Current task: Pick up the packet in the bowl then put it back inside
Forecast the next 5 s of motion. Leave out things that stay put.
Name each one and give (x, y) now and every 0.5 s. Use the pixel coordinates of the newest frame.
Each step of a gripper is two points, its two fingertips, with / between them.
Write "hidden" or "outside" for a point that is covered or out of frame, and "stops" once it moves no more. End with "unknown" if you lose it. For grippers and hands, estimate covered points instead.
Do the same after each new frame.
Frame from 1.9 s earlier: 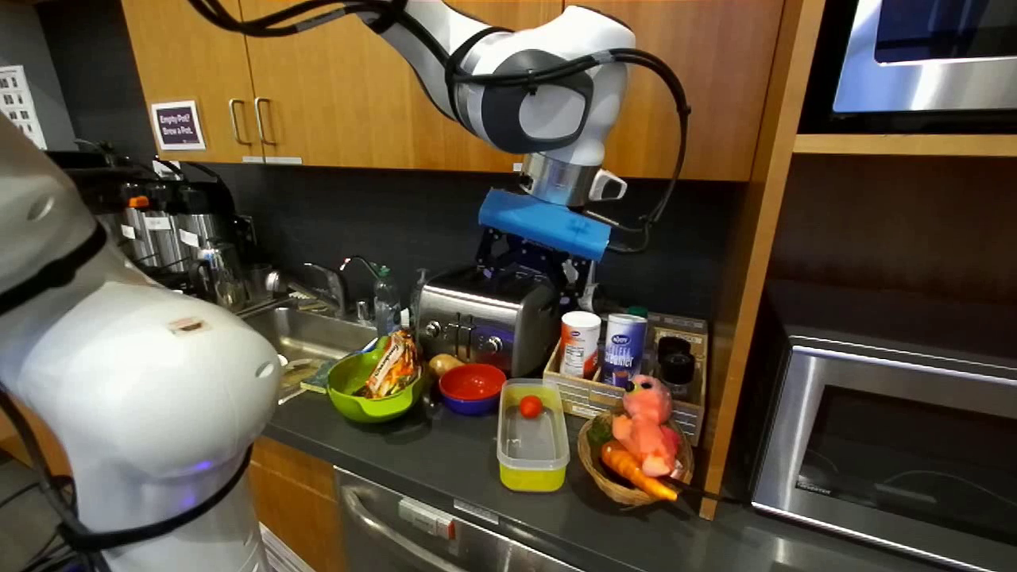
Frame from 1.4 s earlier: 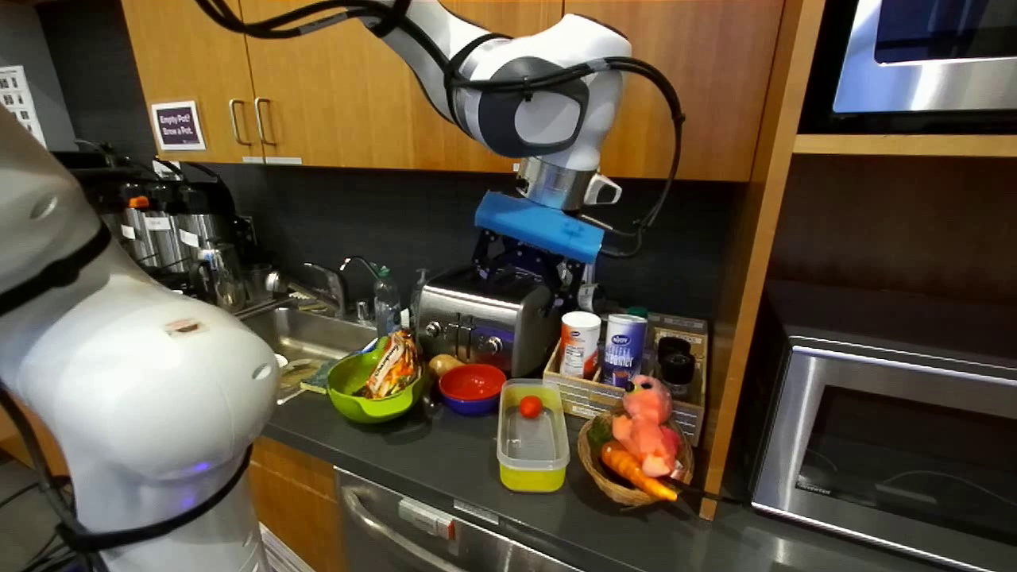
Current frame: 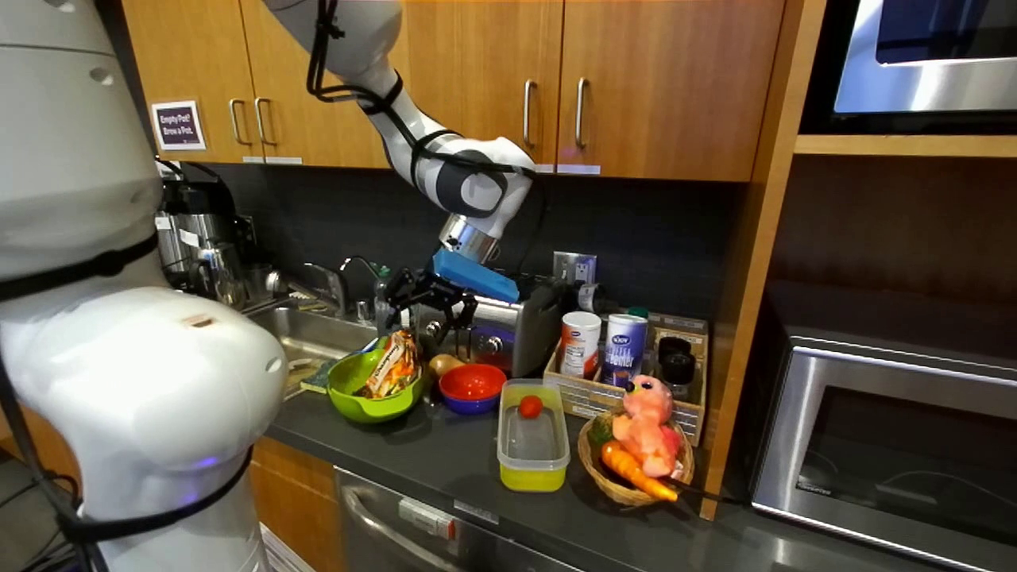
gripper: (435, 343)/(390, 328) (445, 339)/(400, 329) (436, 332)/(394, 323) (418, 309)/(382, 310) (423, 303)/(392, 313) (450, 309)/(417, 321) (469, 310)/(433, 322) (465, 329)/(427, 335) (458, 322)/(418, 325) (440, 330)/(399, 327) (436, 340)/(395, 335)

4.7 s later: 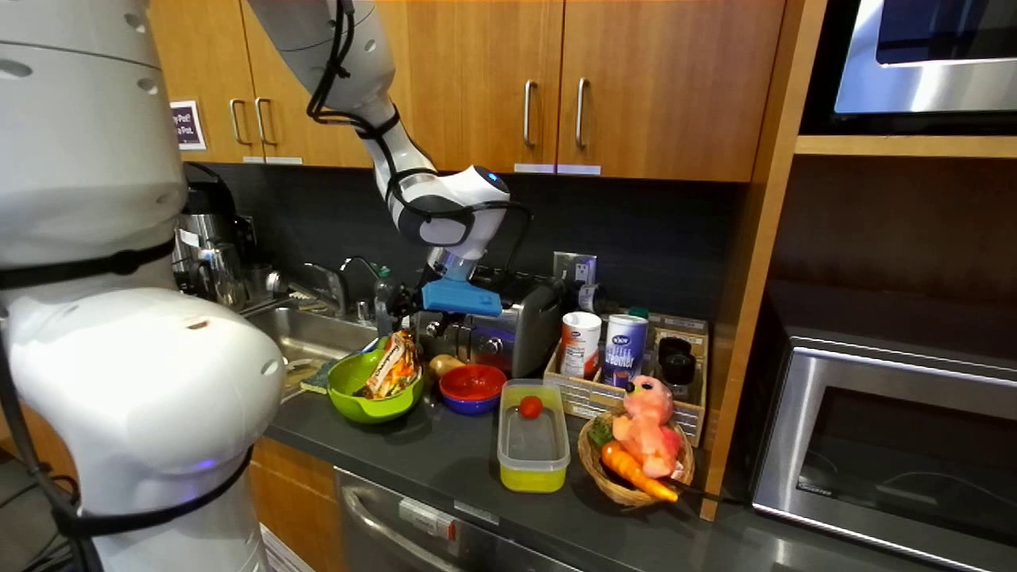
gripper: (437, 334)/(396, 330) (434, 344)/(394, 338) (434, 344)/(398, 339) (441, 344)/(406, 340) (439, 348)/(404, 342) (435, 349)/(400, 342) (430, 355)/(396, 348) (420, 358)/(395, 354) (414, 354)/(401, 352) (411, 353)/(398, 351) (417, 346)/(404, 346)

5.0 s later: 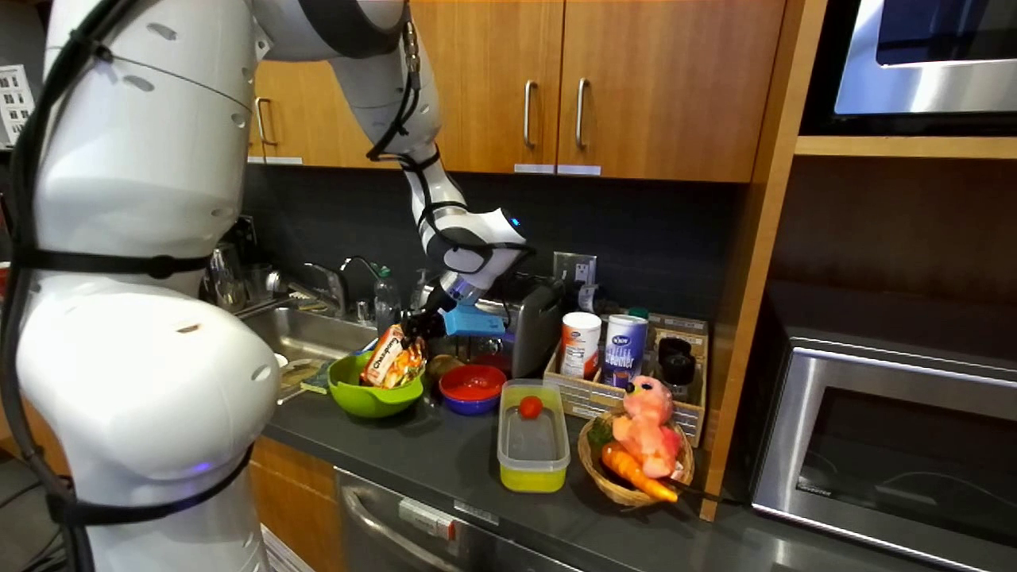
orange noodle packet: (392, 359) (391, 356) (384, 355) (380, 352) (385, 351) (388, 351) (387, 348) (386, 334) (384, 320) stops
gripper: (417, 346)/(404, 346) (416, 342)/(403, 343) (406, 340)/(392, 340) (400, 329)/(386, 329) (405, 326)/(391, 330) (401, 325)/(387, 331) (391, 314)/(378, 324) (382, 299)/(371, 311) (381, 278)/(371, 290) (381, 284)/(370, 297) (387, 286)/(376, 298)

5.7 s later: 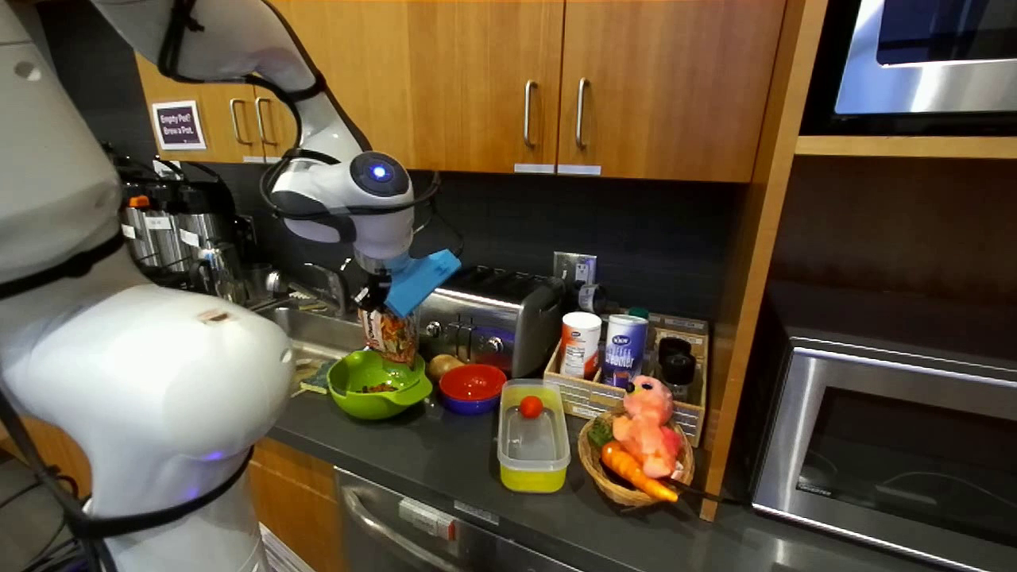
orange noodle packet: (389, 331) (394, 344) (396, 348) (396, 348) (397, 346) (396, 345) (394, 346) (393, 348) (391, 353) (388, 358) (379, 362)
gripper: (392, 298)/(379, 309) (401, 310)/(387, 320) (405, 316)/(391, 325) (404, 319)/(391, 327) (404, 316)/(391, 324) (402, 314)/(390, 324) (396, 315)/(384, 325) (394, 315)/(382, 325) (393, 319)/(381, 329) (390, 327)/(378, 337) (378, 333)/(366, 345)

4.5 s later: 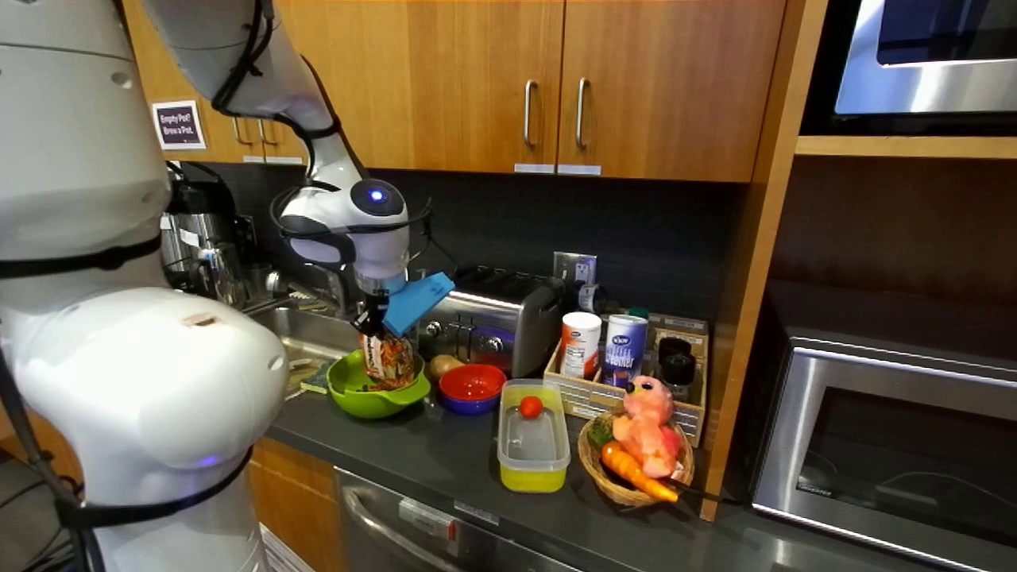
orange noodle packet: (389, 357) (379, 362) (379, 342) (379, 331) (377, 331) (382, 333) (388, 338) (388, 340) (386, 351) (385, 358) (383, 362)
gripper: (391, 326)/(379, 336) (378, 334)/(367, 345) (375, 315)/(364, 327) (373, 290)/(363, 303) (369, 296)/(358, 309) (377, 301)/(366, 314) (388, 306)/(376, 317) (386, 308)/(375, 319) (392, 309)/(380, 321) (403, 298)/(377, 323) (403, 321)/(375, 347)

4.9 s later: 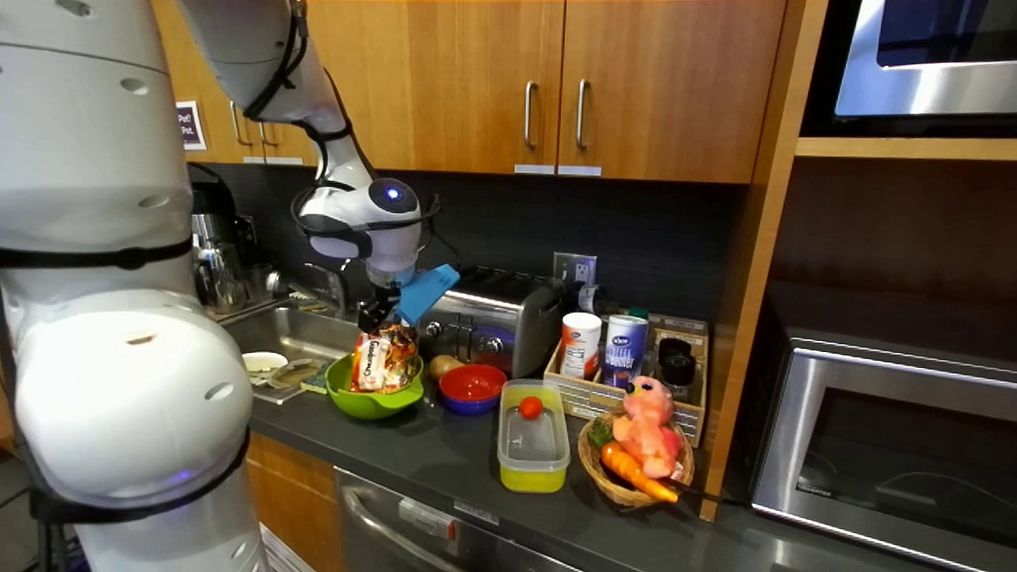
gripper: (403, 306)/(376, 332) (405, 352)/(378, 378) (404, 358)/(379, 385) (391, 349)/(366, 377) (387, 341)/(363, 369) (384, 348)/(355, 375) (379, 341)/(348, 369) (367, 352)/(332, 377) (343, 338)/(304, 357) (342, 337)/(303, 357) (352, 331)/(312, 350)

